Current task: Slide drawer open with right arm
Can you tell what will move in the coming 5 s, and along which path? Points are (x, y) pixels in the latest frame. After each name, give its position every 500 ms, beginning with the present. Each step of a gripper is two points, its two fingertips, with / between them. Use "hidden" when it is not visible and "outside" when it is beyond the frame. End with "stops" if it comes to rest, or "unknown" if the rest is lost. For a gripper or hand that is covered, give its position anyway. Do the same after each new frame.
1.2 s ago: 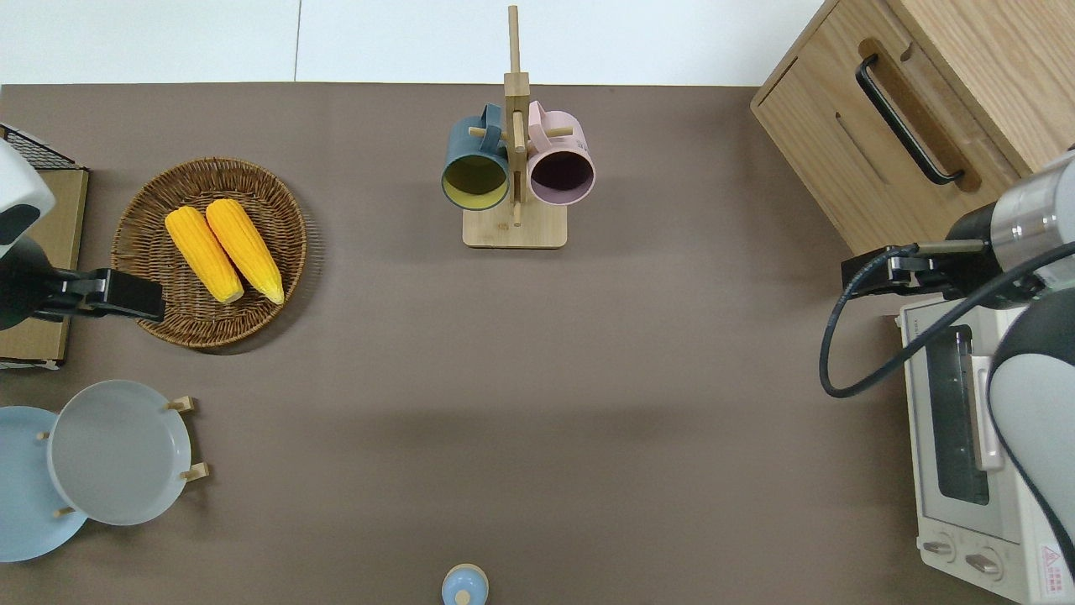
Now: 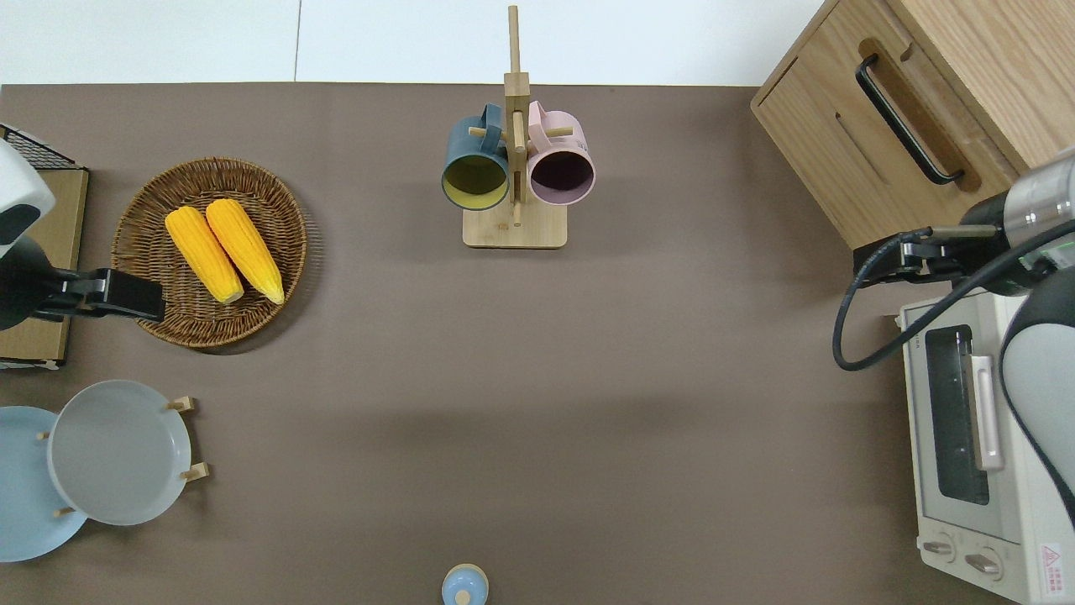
wooden drawer with black handle: (1028, 49) (1028, 49) (1028, 49) (1028, 49) (1028, 49) (1028, 49) (1028, 49) (1028, 49) (1023, 52) (992, 69) (938, 100)
small green packet: hidden hidden hidden hidden hidden hidden hidden hidden hidden (917, 155) (885, 175)
right gripper: (855, 255)/(857, 276) (848, 247)/(850, 266) (956, 192)/(962, 210) (953, 143)/(959, 161) (926, 121)/(927, 137) (907, 104)/(903, 117) (932, 94)/(920, 111) (917, 107)/(917, 119) (907, 115)/(912, 126) (875, 134)/(880, 144) (820, 165)/(825, 175)

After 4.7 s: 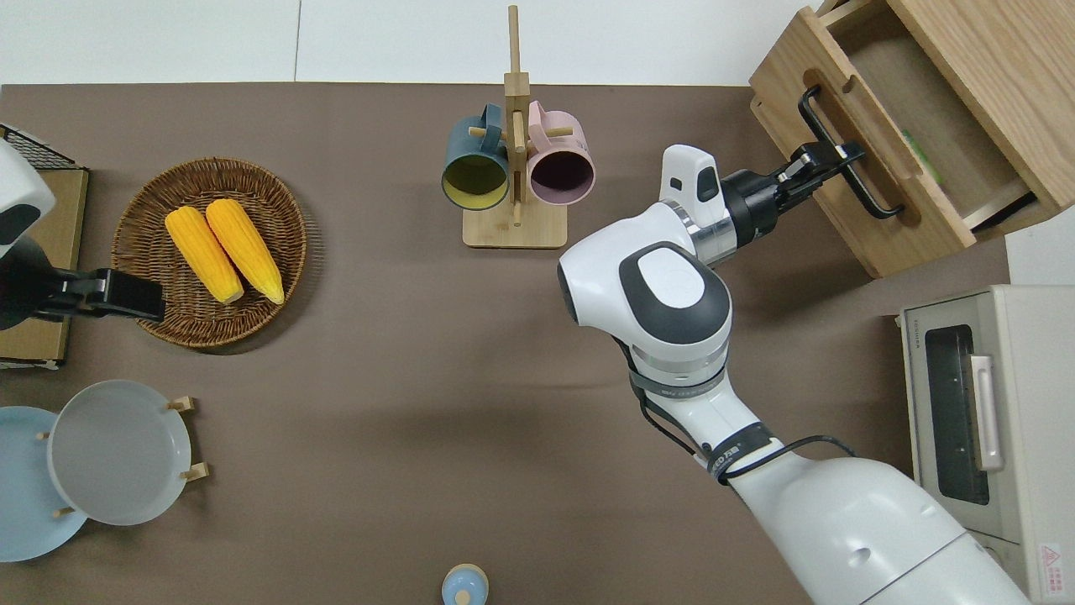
wooden drawer with black handle: (971, 81) (912, 116) (865, 145) (844, 159) stops
small green packet: (917, 155) (858, 191) (810, 221) (789, 235) stops
right gripper: (853, 146)/(858, 156) (792, 181)/(797, 191) (740, 212)/(745, 222) (717, 224)/(722, 234) (706, 227)/(711, 237) (695, 234)/(700, 244) (685, 251)/(690, 261) (687, 254)/(691, 267) (695, 252)/(697, 268) (702, 251)/(703, 270) (767, 229)/(768, 250)

